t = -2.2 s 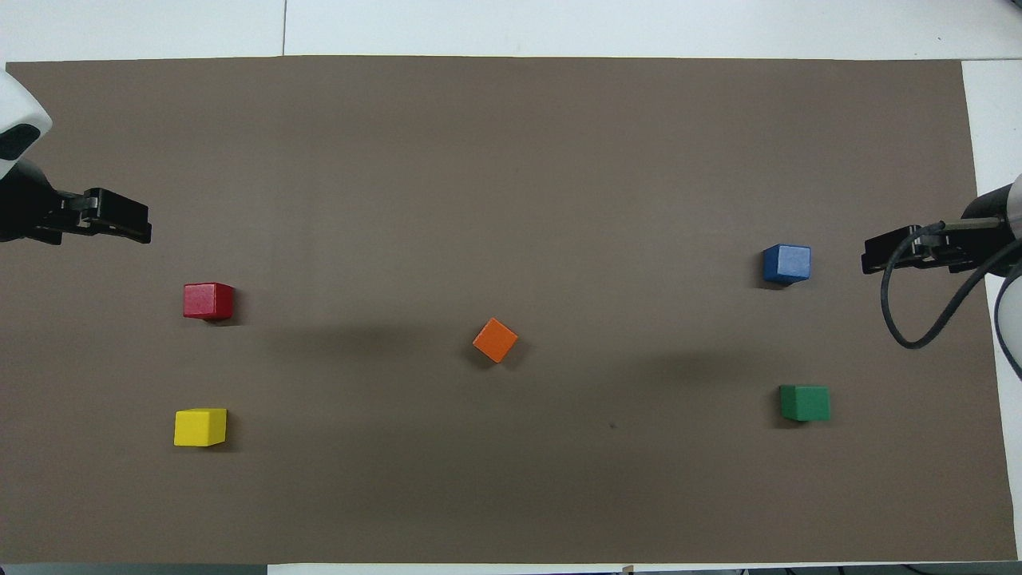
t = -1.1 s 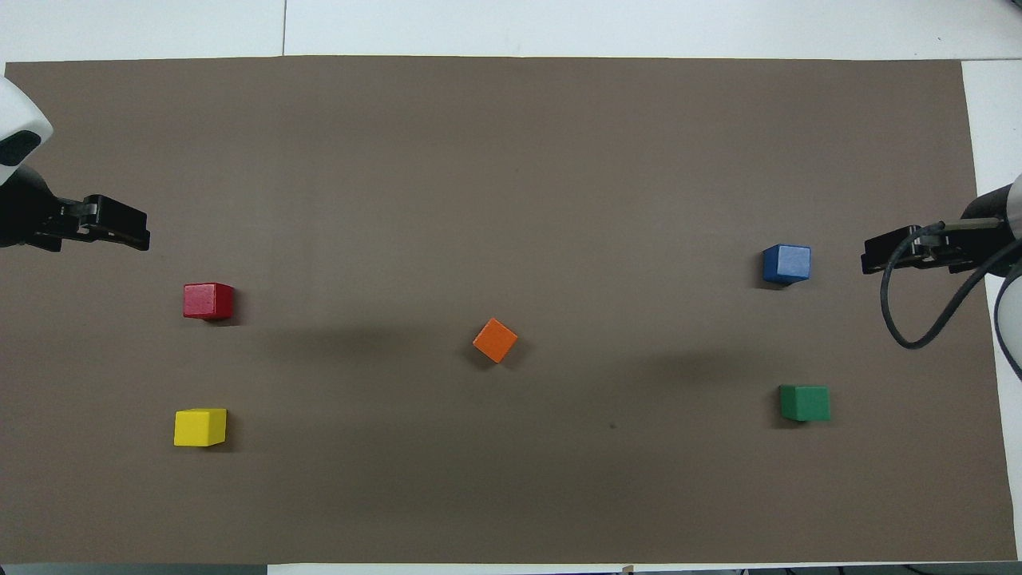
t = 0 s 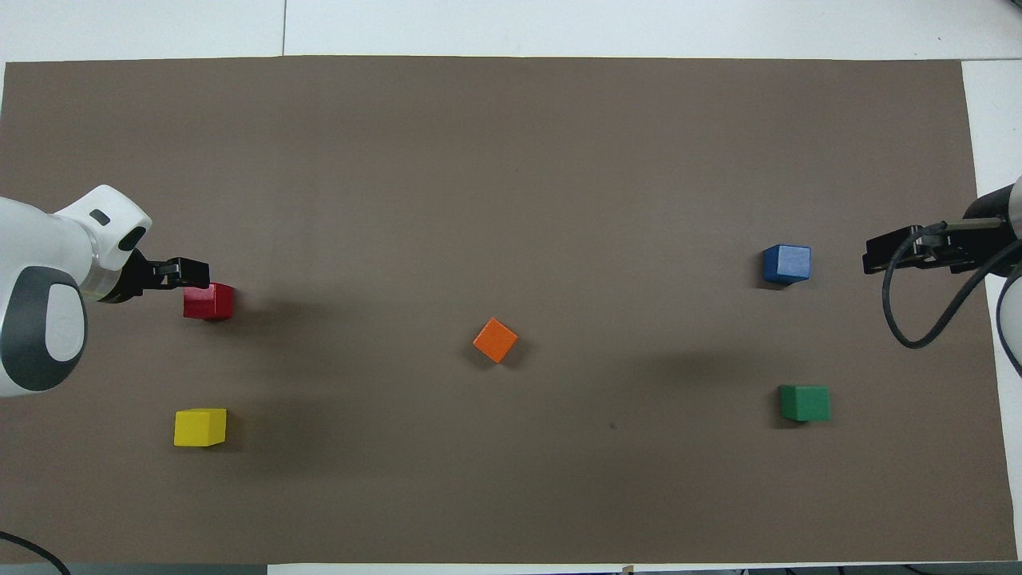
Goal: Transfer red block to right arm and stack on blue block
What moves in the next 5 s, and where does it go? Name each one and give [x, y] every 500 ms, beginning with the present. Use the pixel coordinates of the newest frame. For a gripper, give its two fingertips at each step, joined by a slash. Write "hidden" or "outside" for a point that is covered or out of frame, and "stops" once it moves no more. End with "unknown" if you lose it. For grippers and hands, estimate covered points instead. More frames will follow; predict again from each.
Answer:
red block: [208, 300] [208, 300] [208, 300] [208, 300] [206, 300] [227, 272] [273, 253] [363, 259] [451, 284] [517, 291] [553, 303]
robot's left gripper: [200, 278]/[137, 285] [213, 288]/[153, 295] [228, 293]/[170, 300] [231, 292]/[179, 297] [224, 292]/[191, 296] [244, 244]/[217, 268] [318, 228]/[305, 269] [375, 233]/[371, 280] [461, 258]/[461, 306] [530, 263]/[535, 311] [559, 272]/[568, 317]
robot's right gripper: [953, 262]/[872, 263] [951, 265]/[870, 265] [946, 272]/[866, 272] [950, 274]/[869, 274] [951, 274]/[870, 274] [952, 266]/[871, 266] [884, 265]/[827, 268] [781, 300]/[775, 304] [706, 310]/[727, 309] [650, 326]/[689, 325] [623, 338]/[668, 336]

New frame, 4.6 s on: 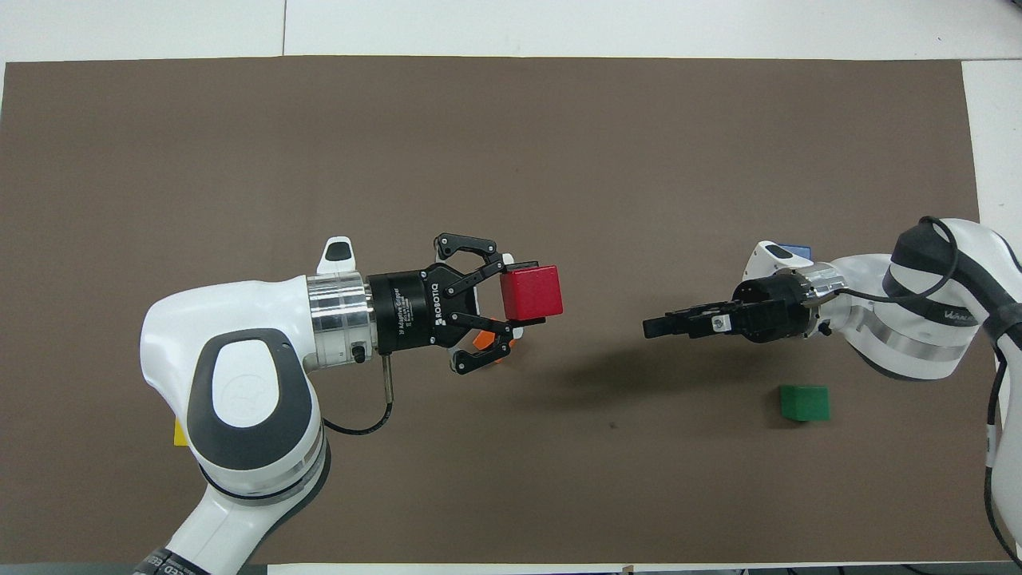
red block: [530, 292] [559, 306] [586, 319] [586, 320] [586, 321] [586, 321] [580, 318] [577, 316] [576, 312] [574, 309] [574, 303]
robot's left gripper: [539, 266]/[545, 312] [564, 276]/[573, 320] [587, 292]/[595, 337] [590, 295]/[599, 340] [588, 293]/[597, 338] [588, 294]/[597, 338] [580, 290]/[589, 334] [579, 290]/[588, 334] [577, 284]/[588, 336] [563, 275]/[579, 351] [524, 323]/[540, 398]
robot's right gripper: [641, 332]/[683, 331] [616, 338]/[662, 336] [579, 341]/[620, 339] [564, 340]/[601, 337] [558, 335]/[594, 332] [562, 327]/[597, 324] [564, 319]/[587, 318] [565, 319]/[585, 318] [564, 316]/[583, 314] [563, 313]/[580, 311] [563, 308]/[579, 305]

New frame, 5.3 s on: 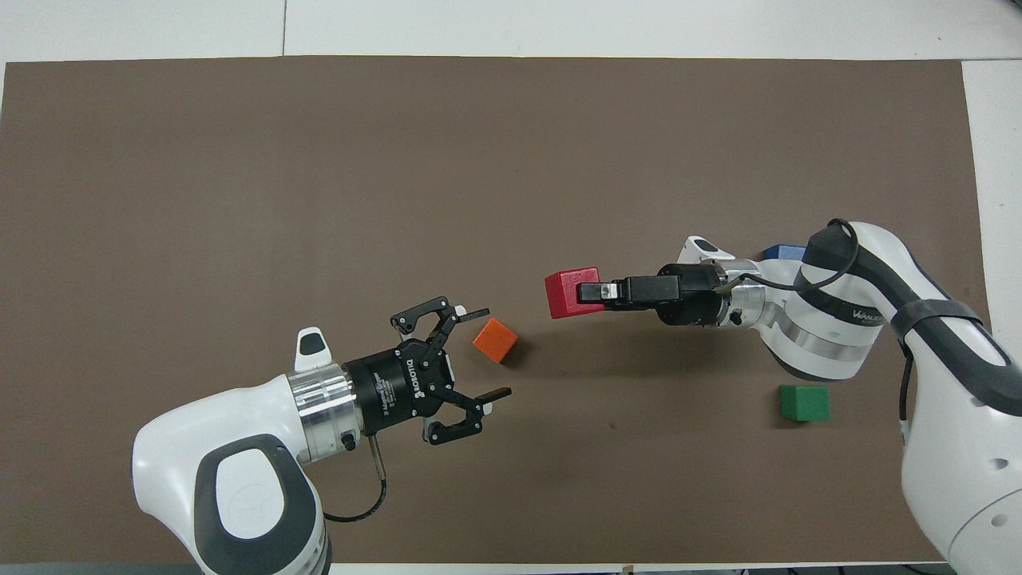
red block: [575, 292] [630, 231] [716, 205] [801, 231] [823, 250] [813, 247] [803, 248] stops
robot's left gripper: [467, 299]/[489, 372] [369, 256]/[370, 327] [277, 265]/[231, 308] [215, 269]/[146, 277] [169, 245]/[87, 245] [168, 280]/[84, 280] [160, 286]/[76, 288] [156, 275]/[72, 277] [151, 264]/[68, 267] [150, 250]/[66, 253] [150, 254]/[65, 257]
robot's right gripper: [564, 287]/[578, 281] [600, 235]/[603, 217] [718, 216]/[700, 200] [819, 234]/[782, 226] [840, 254]/[801, 245] [831, 243]/[795, 236] [817, 247]/[783, 240] [820, 255]/[786, 248] stops

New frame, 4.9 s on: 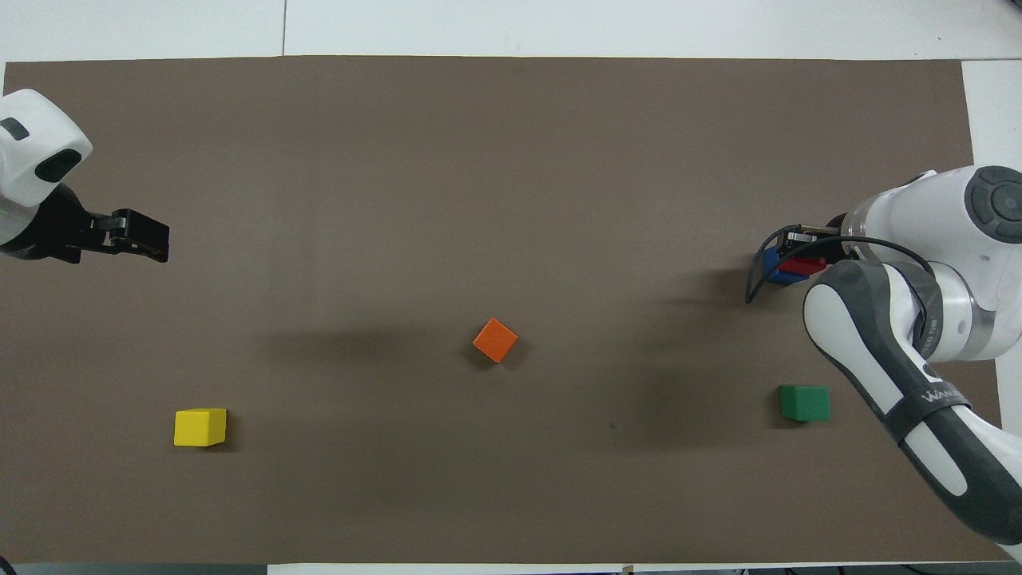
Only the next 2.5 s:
robot's left gripper: [152, 253]/[68, 256] [148, 256]/[64, 259] [148, 255]/[62, 257] [141, 267]/[53, 270] [133, 281]/[42, 284] [123, 279]/[30, 282]
robot's right gripper: [822, 258]/[782, 250] [838, 256]/[778, 245] [876, 240]/[808, 229] [927, 246]/[848, 234] [977, 251]/[891, 249] [984, 251]/[898, 249]

